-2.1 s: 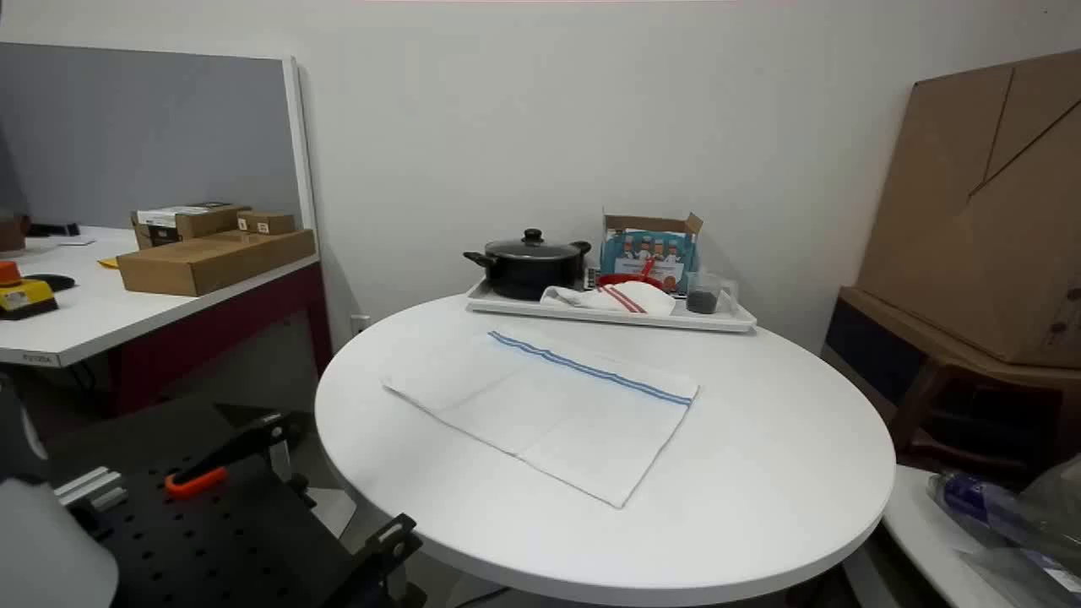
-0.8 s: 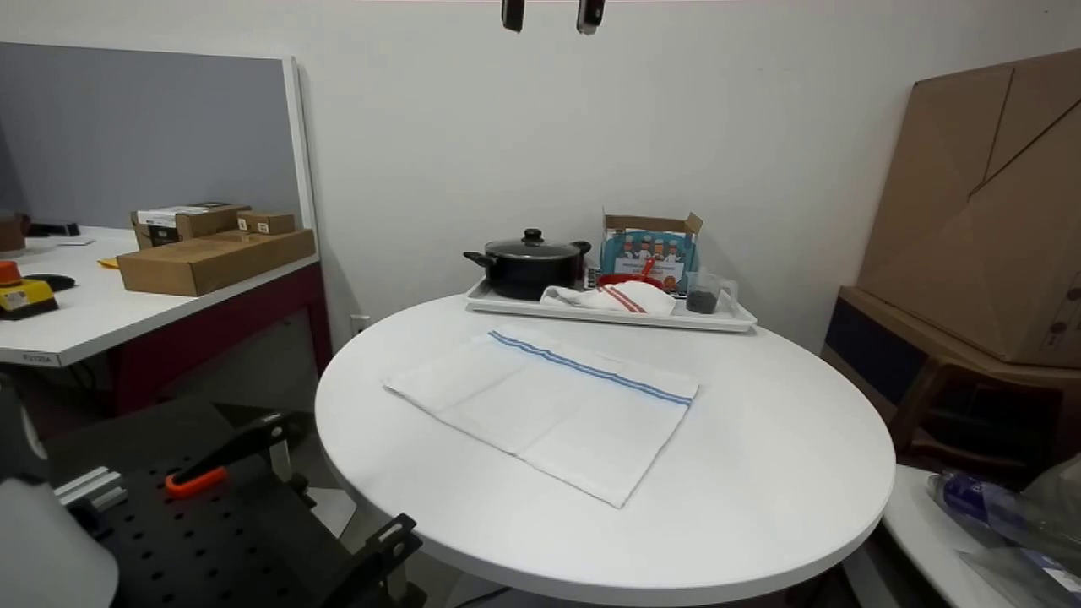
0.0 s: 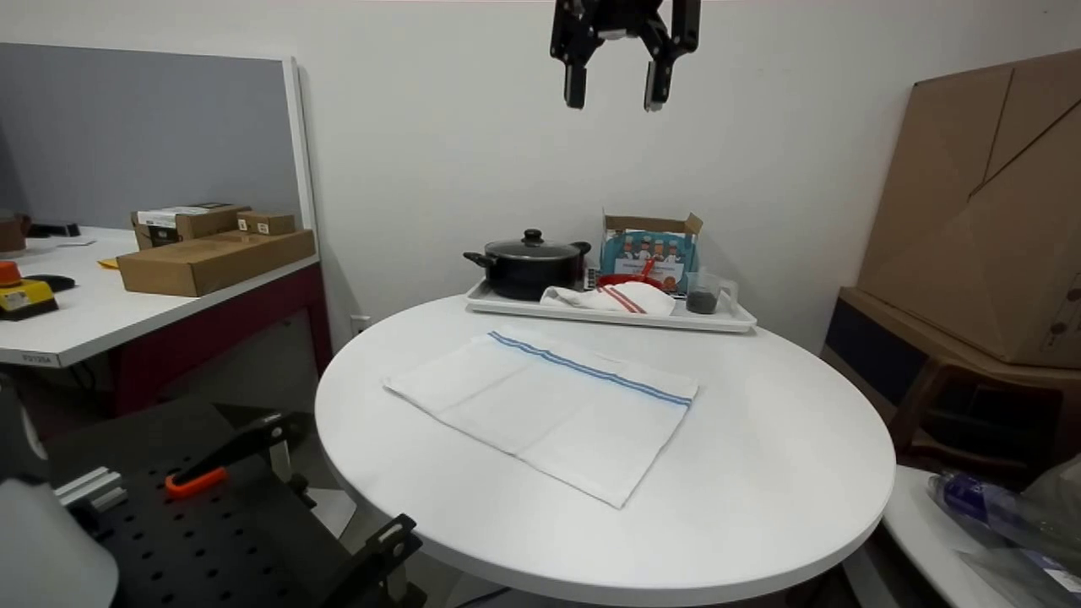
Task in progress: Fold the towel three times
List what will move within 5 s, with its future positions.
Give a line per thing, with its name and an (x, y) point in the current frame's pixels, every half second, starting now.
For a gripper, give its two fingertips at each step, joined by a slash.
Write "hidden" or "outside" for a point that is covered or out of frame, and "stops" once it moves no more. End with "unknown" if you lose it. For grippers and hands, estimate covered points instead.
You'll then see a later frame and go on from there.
gripper: (654, 111)/(582, 111) (697, 160)/(630, 151) (687, 240)/(630, 218) (672, 319)/(617, 290) (666, 368)/(613, 334) (664, 418)/(612, 379) (668, 450)/(616, 407) (669, 471)/(618, 426) (649, 491)/(601, 445) (635, 514)/(592, 471) (621, 508)/(607, 492)

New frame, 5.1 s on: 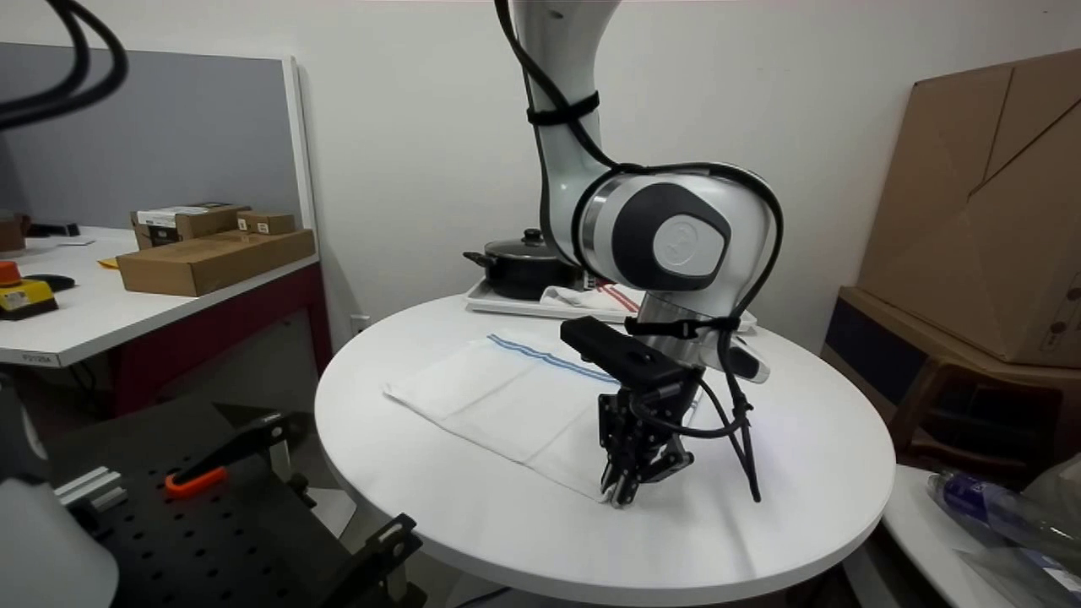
white towel with blue stripes: (547, 410) (550, 410) (547, 399) (581, 396) (547, 405) (499, 429) (485, 446) stops
gripper: (620, 505)/(609, 494) (632, 491)/(630, 488) (683, 397)/(681, 395) (656, 327)/(654, 325) (541, 344)/(538, 342) (481, 376)/(477, 375) (501, 388)/(459, 371) (554, 341)/(481, 319) (602, 224)/(542, 209) (597, 207)/(545, 193) (597, 212)/(543, 198)

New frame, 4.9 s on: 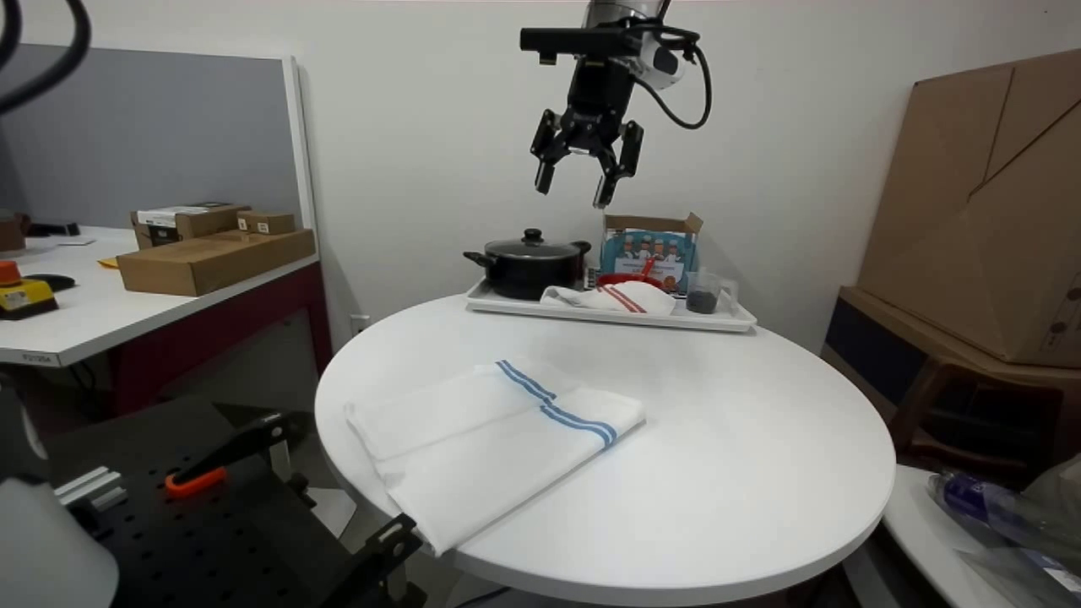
gripper: (599, 209)/(546, 196) (625, 211)/(562, 194) (695, 214)/(626, 198) (714, 255)/(651, 239) (664, 259)/(616, 249) (612, 293)/(572, 285) (573, 325)/(536, 317) (559, 341)/(522, 335) (559, 348)/(522, 343) (548, 359)/(515, 355) (538, 364)/(525, 363)

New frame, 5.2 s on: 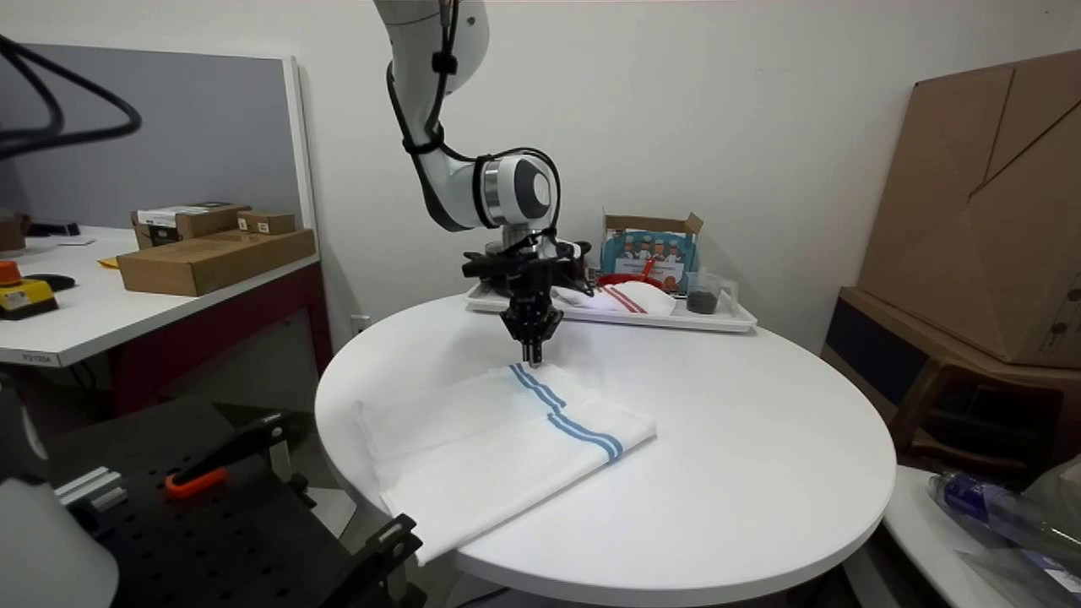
white towel with blue stripes: (492, 449) (535, 419) (588, 371) (605, 354) (610, 359) (620, 372) (630, 386) (637, 409) (640, 435) stops
gripper: (536, 364)/(532, 364) (578, 342)/(578, 342) (635, 288)/(634, 288) (641, 278)/(640, 278) (650, 282)/(649, 282) (669, 310)/(668, 310) (700, 326)/(699, 326) (705, 365)/(703, 365) (717, 407)/(714, 408) (736, 428)/(686, 433) (719, 340)/(642, 338)

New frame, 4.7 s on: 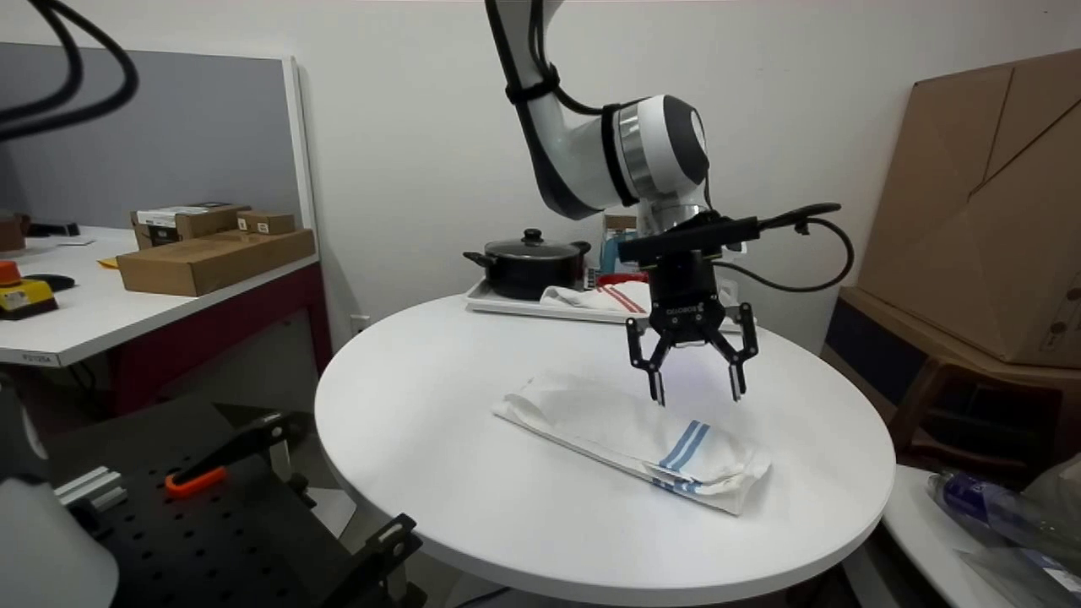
gripper: (736, 401)/(669, 407) (726, 283)/(650, 275) (766, 240)/(687, 223) (809, 259)/(726, 241) (867, 301)/(774, 278) (871, 327)/(779, 302) (854, 355)/(763, 328) (859, 428)/(770, 394) (820, 471)/(741, 435) (792, 485)/(719, 448) (762, 490)/(715, 465)

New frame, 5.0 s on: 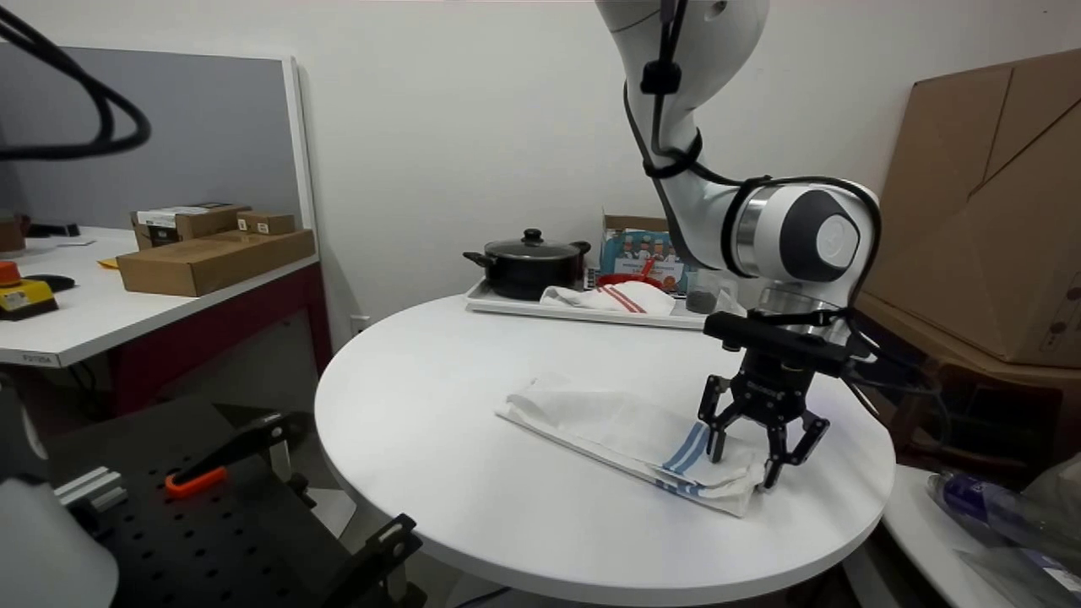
white towel with blue stripes: (640, 443) (645, 444) (676, 447) (702, 440) (649, 412) (606, 397) (583, 400) (548, 413) (513, 426) (536, 409) (559, 393)
gripper: (762, 490)/(715, 465) (743, 476)/(735, 472) (790, 475)/(781, 471) (807, 433)/(797, 429) (702, 360)/(695, 359) (659, 338)/(652, 337) (636, 349)/(629, 348) (586, 372)/(579, 372) (545, 383)/(537, 382) (523, 382)/(515, 382) (603, 333)/(595, 333)

